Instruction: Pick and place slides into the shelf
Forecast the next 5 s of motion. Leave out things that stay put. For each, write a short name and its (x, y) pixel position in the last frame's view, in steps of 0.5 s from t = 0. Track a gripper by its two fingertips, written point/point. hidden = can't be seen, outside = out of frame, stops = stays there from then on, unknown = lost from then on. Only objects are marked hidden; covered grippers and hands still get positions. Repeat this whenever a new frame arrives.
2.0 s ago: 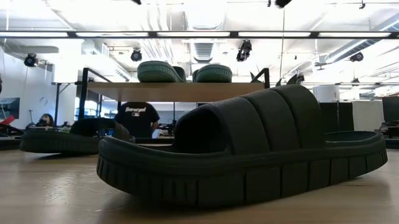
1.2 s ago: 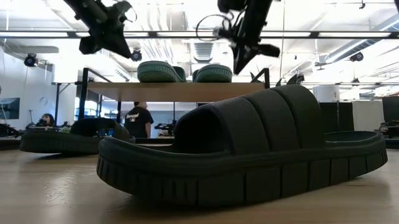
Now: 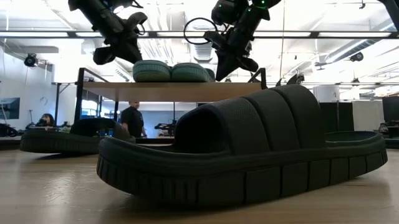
robot's left gripper: (140, 60)/(140, 60) (133, 32)/(133, 31) (147, 39)/(147, 38) (151, 64)/(151, 63) (152, 68)/(152, 68) (154, 49)/(155, 49) (138, 39)/(138, 39) (136, 46)/(136, 45) (100, 14)/(100, 13) (62, 20)/(62, 19) (75, 3)/(75, 2)
robot's right gripper: (217, 81)/(217, 81) (231, 73)/(231, 73) (224, 78)/(224, 78) (215, 82)/(215, 82) (214, 85)/(214, 85) (224, 84)/(224, 84) (221, 87)/(221, 87) (223, 87)/(223, 87) (256, 62)/(256, 62) (270, 12)/(276, 25) (298, 41)/(319, 76)

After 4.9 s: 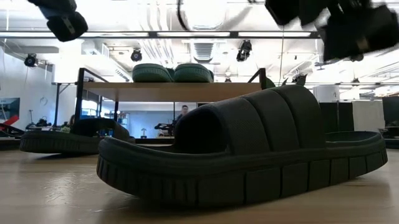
black slide sandal: (244, 152) (244, 152) (224, 148) (147, 120) (164, 85) (158, 125) (156, 141) (156, 141) (157, 141) stops
robot's left gripper: (70, 8)/(69, 7) (85, 9)/(84, 8) (86, 16)/(85, 15) (63, 25)/(62, 23) (52, 28)/(51, 27) (47, 52)/(43, 47) (57, 40)/(55, 38) (56, 68)/(56, 68) (42, 103)/(42, 103) (67, 138)/(67, 138) (107, 107)/(107, 107)
robot's right gripper: (308, 31)/(327, 62) (285, 72)/(302, 105) (240, 76)/(259, 116) (130, 57)/(141, 72) (169, 56)/(169, 56) (145, 93)/(159, 107) (171, 41)/(201, 56) (240, 76)/(241, 76) (231, 118)/(231, 118) (188, 130)/(188, 130) (226, 83)/(226, 83)

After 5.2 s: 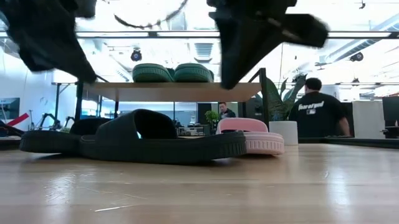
black slide sandal: (160, 142) (160, 142) (160, 142) (165, 142) (170, 142) (170, 142) (163, 142) (156, 141) (156, 142) (150, 141) (141, 140)
robot's left gripper: (92, 74)/(92, 74) outside outside stops
robot's right gripper: (227, 90)/(227, 90) (260, 161)/(260, 161) (239, 128)/(239, 128) (219, 144)/(219, 144) (155, 76)/(155, 76) (248, 122)/(248, 122) (211, 135)/(211, 135) (196, 119)/(196, 119) (226, 142)/(226, 142) (176, 146)/(176, 146) (147, 128)/(147, 128)

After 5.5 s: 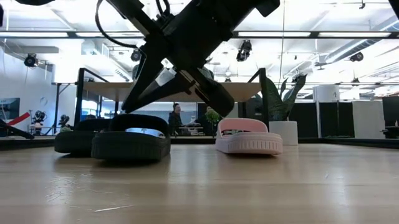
black slide sandal: (92, 138) (92, 138) (92, 138) (92, 138) (92, 138) (92, 138) (87, 138) (76, 139) (70, 139) stops
robot's left gripper: outside outside outside (58, 68)/(58, 68) (76, 110)/(76, 110) (84, 129)/(84, 129) (83, 143)/(83, 143) (53, 127)/(53, 127) (64, 44)/(64, 44) (63, 28)/(63, 28) (63, 31)/(63, 31)
robot's right gripper: (125, 109)/(125, 109) (125, 110)/(125, 110) (117, 85)/(117, 85) (116, 85)/(116, 85) (119, 83)/(119, 83) (121, 84)/(121, 84) (125, 88)/(125, 88) (134, 96)/(134, 96) (136, 122)/(136, 122) (128, 142)/(128, 142) (119, 139)/(119, 139)

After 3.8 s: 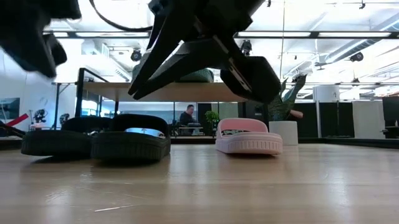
black slide sandal: (132, 139) (133, 139) (135, 139) (136, 139) (136, 139) (136, 139) (136, 139) (137, 139) (138, 139) (144, 139) (161, 132)
black slide sandal: (70, 139) (71, 139) (72, 139) (73, 139) (73, 139) (73, 139) (73, 139) (73, 139) (73, 138) (83, 137) (91, 137)
robot's left gripper: (53, 70)/(53, 70) (62, 30)/(62, 30) (63, 31)/(63, 31) (62, 30)/(62, 30) (24, 88)/(24, 88) (34, 128)/(34, 128) (52, 130)/(52, 130) (61, 139)/(61, 139) (70, 139)/(70, 139) (65, 140)/(65, 140) (65, 64)/(65, 64)
robot's right gripper: (133, 98)/(133, 98) (136, 149)/(136, 149) (130, 140)/(130, 140) (150, 106)/(150, 106) (166, 119)/(166, 119) (165, 115)/(165, 115) (157, 108)/(157, 108) (146, 101)/(146, 101) (147, 108)/(147, 108) (169, 123)/(169, 123) (190, 143)/(190, 143)

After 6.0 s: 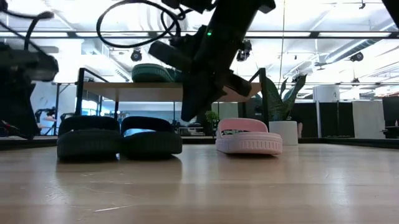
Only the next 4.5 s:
black slide sandal: (150, 138) (150, 138) (150, 138) (150, 138) (150, 138) (150, 138) (142, 138) (135, 139) stops
black slide sandal: (89, 138) (86, 138) (83, 138) (82, 138) (88, 138) (88, 138) (84, 138) (74, 139) stops
robot's left gripper: (35, 132)/(35, 132) (44, 147)/(44, 147) (64, 145)/(64, 145) (60, 144)/(60, 144) (34, 112)/(34, 112) (37, 83)/(37, 83) (35, 73)/(35, 73) (24, 85)/(24, 85) (22, 84)/(22, 84) (12, 35)/(12, 35)
robot's right gripper: (185, 120)/(185, 120) (188, 117)/(188, 117) (185, 116)/(185, 116) (187, 117)/(187, 117) (200, 132)/(200, 132) (187, 142)/(187, 142) (168, 147)/(168, 147) (154, 142)/(154, 142) (144, 136)/(144, 136) (127, 110)/(127, 110)

